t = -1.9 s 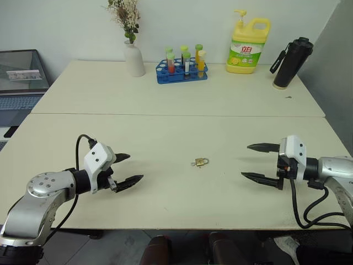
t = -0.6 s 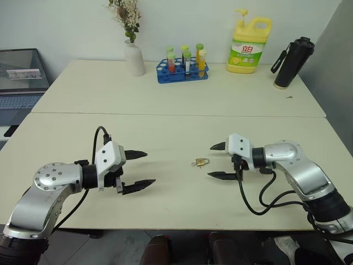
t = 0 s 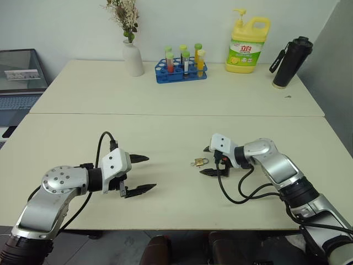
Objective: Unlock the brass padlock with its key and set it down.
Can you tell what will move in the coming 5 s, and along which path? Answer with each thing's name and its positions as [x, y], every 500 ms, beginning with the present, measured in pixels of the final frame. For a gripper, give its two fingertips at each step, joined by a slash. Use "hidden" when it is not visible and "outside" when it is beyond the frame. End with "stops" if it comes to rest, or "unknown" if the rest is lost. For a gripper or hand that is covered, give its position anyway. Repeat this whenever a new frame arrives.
brass padlock: [201, 162] [201, 162] [209, 156] [217, 149] [220, 138] [211, 130] [210, 131] stops
small metal key: [194, 164] [194, 164] [201, 156] [209, 149] [211, 137] [202, 128] [201, 129] [200, 131] stops
left gripper: [149, 159]/[157, 184] [151, 161]/[158, 186] [154, 152]/[163, 175] [157, 144]/[168, 165] [176, 131]/[187, 151] [191, 121]/[202, 140] [195, 121]/[203, 139] [199, 126]/[202, 133] [201, 129]/[202, 131] [199, 132]/[201, 134] [196, 132]/[198, 140]
right gripper: [203, 151]/[199, 172] [201, 150]/[197, 171] [208, 147]/[205, 162] [215, 143]/[212, 153] [217, 133]/[215, 141] [210, 124]/[207, 132] [208, 124]/[206, 134] stops

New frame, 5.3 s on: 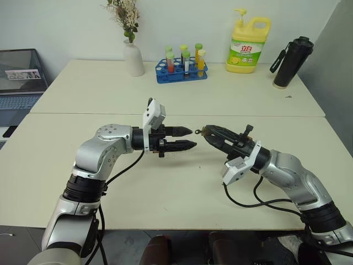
left gripper: [193, 132]/[197, 144] [197, 131]/[199, 138] [200, 131]/[201, 134] [200, 132]/[201, 134] [202, 131]/[202, 134] [202, 130]/[204, 136] [203, 129]/[207, 139] [207, 127]/[212, 133] [207, 128]/[211, 132] [206, 130]/[210, 134] [207, 132]/[210, 137]
right gripper: [206, 125]/[204, 136] [206, 127]/[204, 137] [205, 127]/[204, 138] [205, 128]/[203, 138] [207, 127]/[205, 137] [207, 126]/[206, 137] [207, 126]/[206, 137] [207, 125]/[206, 137] [213, 123]/[210, 137] [217, 126]/[213, 137] [215, 134]/[214, 138]

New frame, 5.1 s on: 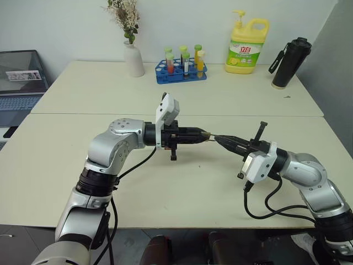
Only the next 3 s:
brass padlock: [208, 136] [207, 144] [206, 147] [204, 147] [199, 155] [197, 162] [196, 164]
left gripper: [207, 132]/[210, 137] [207, 140]/[209, 146] [207, 142]/[209, 149] [204, 142]/[206, 147] [200, 150]/[202, 154] [198, 155]/[202, 161] [197, 154]/[204, 163]
right gripper: [215, 135]/[214, 138] [213, 141]/[213, 144] [212, 148]/[212, 151] [216, 156]/[216, 158] [218, 154]/[215, 171] [216, 150]/[212, 176] [216, 149]/[211, 175]

